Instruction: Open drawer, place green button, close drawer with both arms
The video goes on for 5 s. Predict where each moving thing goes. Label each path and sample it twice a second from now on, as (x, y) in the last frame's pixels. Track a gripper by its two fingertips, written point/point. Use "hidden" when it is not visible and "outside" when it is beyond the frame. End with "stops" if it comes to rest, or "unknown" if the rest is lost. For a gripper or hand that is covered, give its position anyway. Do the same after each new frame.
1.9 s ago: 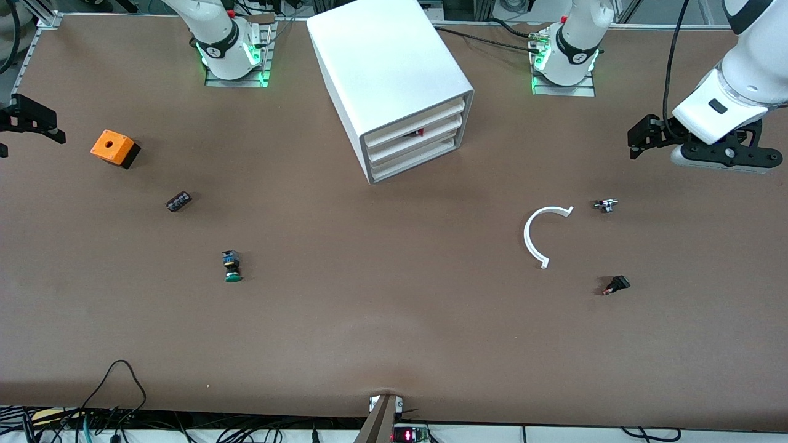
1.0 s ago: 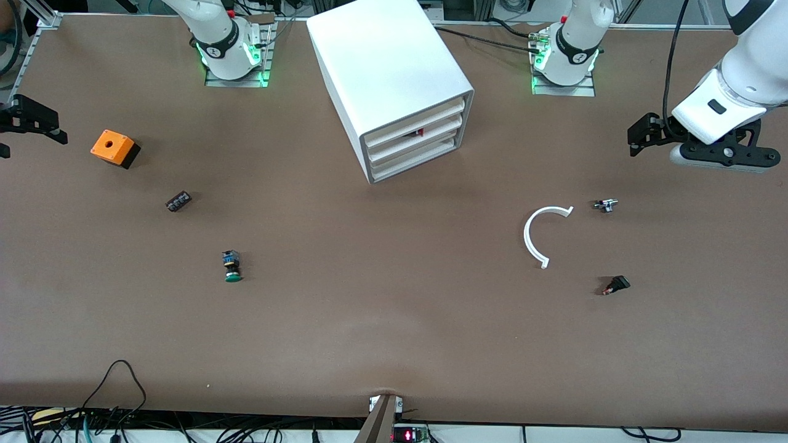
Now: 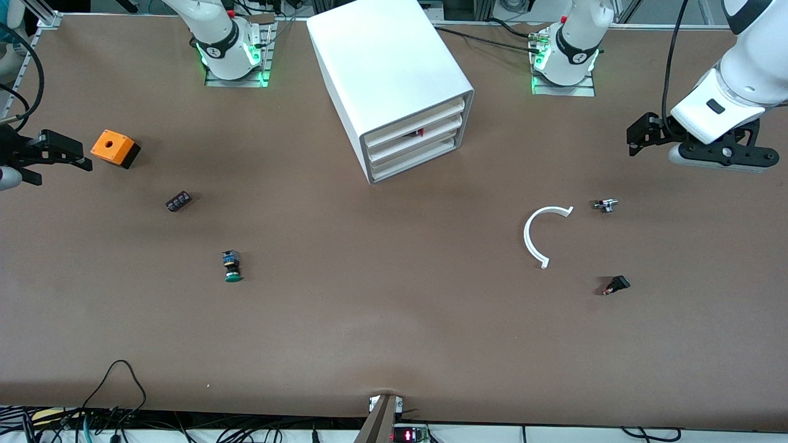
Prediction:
robot's left gripper: (632, 152)/(683, 157) (632, 151)/(683, 156) (626, 149)/(675, 154) (573, 136)/(611, 149) (517, 146)/(536, 169) (469, 170)/(471, 194) (427, 167)/(428, 189) (412, 156)/(412, 176) (409, 150)/(409, 166) (408, 150)/(408, 157) (408, 150)/(407, 154)
robot's right gripper: (42, 180)/(89, 167) (65, 206)/(109, 193) (93, 222)/(135, 208) (132, 240)/(170, 226) (186, 252)/(220, 241) (195, 259)/(227, 249) (202, 260)/(233, 251) (209, 263)/(237, 254) (213, 263)/(237, 256) (220, 262)/(234, 258) (221, 262)/(232, 259)

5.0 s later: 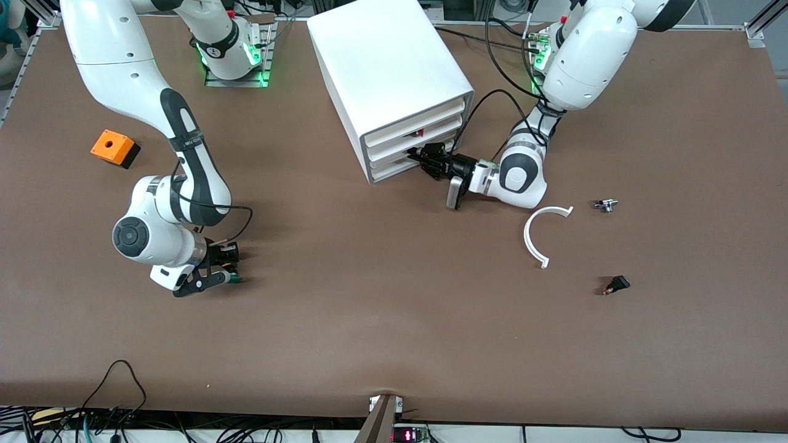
green push button: (232, 266) (224, 273) (224, 273) (230, 273) (268, 264) (316, 247) (364, 220) (392, 200) (409, 187) (421, 177) (419, 176)
white drawer: (405, 144) (406, 145) (411, 153) (417, 164) (421, 169) stops
robot's left gripper: (408, 151)/(407, 154) (408, 152)/(408, 155) (414, 166)/(414, 169) (422, 186)/(422, 189) (431, 192)/(431, 206) (466, 198)/(470, 220) (503, 202)/(512, 225) (543, 183)/(568, 204) (599, 170)/(639, 189) (627, 172)/(671, 191) (646, 196)/(695, 202)
robot's right gripper: (221, 262)/(232, 259) (217, 268)/(228, 264) (219, 267)/(230, 262) (209, 268)/(221, 262) (248, 266)/(259, 257) (298, 249)/(307, 238) (333, 233)/(339, 221) (395, 199)/(397, 187) (405, 191)/(406, 180) (408, 186)/(409, 175) (408, 182)/(410, 170)

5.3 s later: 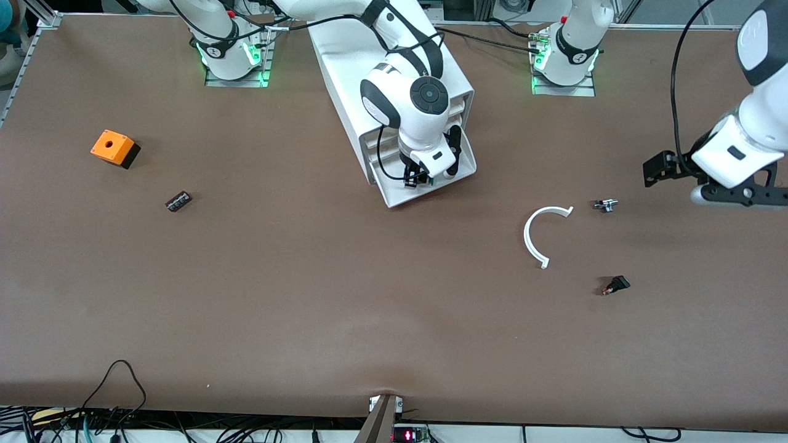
robot's left gripper: (648, 182)/(697, 185) (646, 160)/(696, 163) (643, 160)/(692, 163) (637, 163)/(684, 162) (612, 180)/(655, 177) (550, 221)/(585, 214) (501, 232)/(533, 220) (465, 231)/(494, 217) (442, 219)/(468, 205) (430, 210)/(456, 197) (417, 196)/(444, 184)
robot's right gripper: (408, 185)/(410, 167) (405, 198)/(411, 167) (399, 204)/(411, 170) (357, 198)/(381, 162) (257, 226)/(298, 197) (162, 246)/(207, 233) (42, 220)/(92, 214) (18, 183)/(68, 175) (11, 175)/(64, 161) (11, 174)/(66, 160) (18, 166)/(70, 151)

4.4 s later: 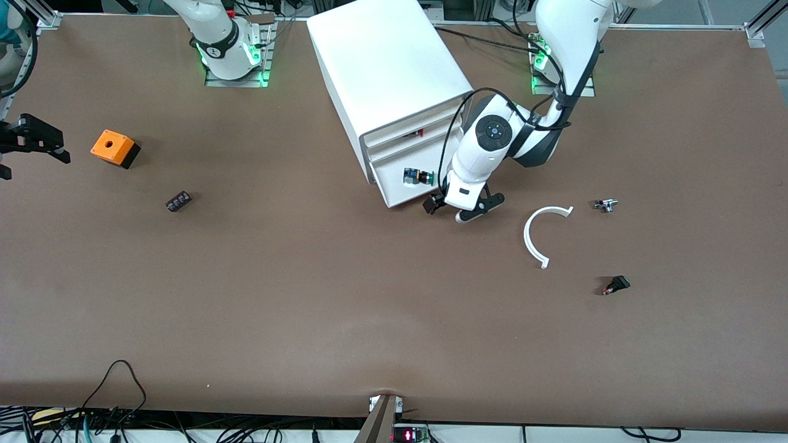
white drawer: (421, 170) (415, 160) (409, 150) (406, 146) stops
robot's left gripper: (431, 211)/(457, 198) (418, 198)/(445, 186) (407, 178)/(435, 168) (400, 167)/(429, 159) (400, 166)/(429, 158) (403, 172)/(432, 163) (435, 196)/(466, 186) (519, 208)/(557, 202) (577, 201)/(620, 200) (629, 187)/(677, 188) (646, 174)/(693, 176)
robot's right gripper: (11, 174)/(66, 160) (16, 168)/(69, 154) (18, 162)/(70, 148) (16, 166)/(69, 152) (14, 157)/(67, 143) stops

